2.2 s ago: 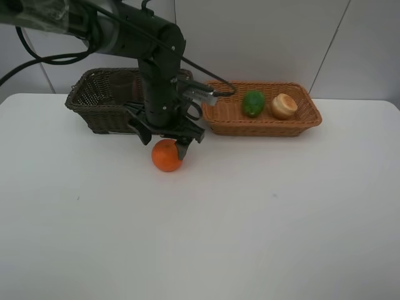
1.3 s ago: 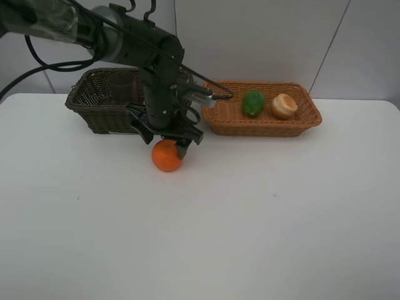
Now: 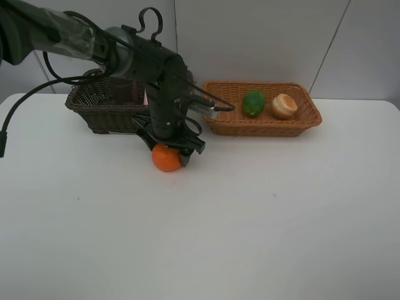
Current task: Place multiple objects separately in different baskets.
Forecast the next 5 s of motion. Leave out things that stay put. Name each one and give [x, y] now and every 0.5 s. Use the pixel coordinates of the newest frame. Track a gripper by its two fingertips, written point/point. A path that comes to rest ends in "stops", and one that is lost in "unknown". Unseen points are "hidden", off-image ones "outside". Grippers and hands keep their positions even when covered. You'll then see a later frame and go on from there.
orange fruit: [167, 156] [167, 156] [167, 156] [168, 157] [168, 157] [168, 158] [171, 146] [185, 117] [212, 78] [228, 65] [226, 84]
black robot gripper: [154, 152]/[184, 166] [154, 152]/[184, 166] [153, 156]/[184, 170] [154, 158]/[183, 172] [155, 159]/[182, 172] [154, 160]/[182, 173] [157, 147]/[187, 161] [171, 118]/[203, 131] [199, 78]/[231, 89] [215, 66]/[245, 74] [215, 84]/[241, 93]

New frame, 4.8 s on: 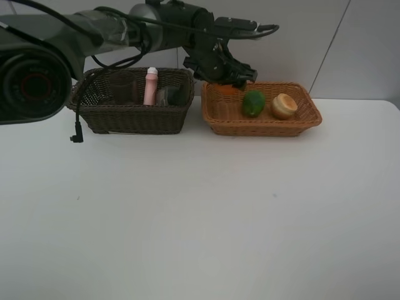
orange fruit: [227, 81] [226, 88] [227, 92] [229, 96] stops
black robot gripper: [215, 83]/[242, 90] [215, 86]/[240, 97] [217, 89]/[240, 99] [219, 91]/[240, 102] [222, 89]/[231, 101] [175, 48]/[203, 70] [110, 64]/[133, 80] outside outside outside outside

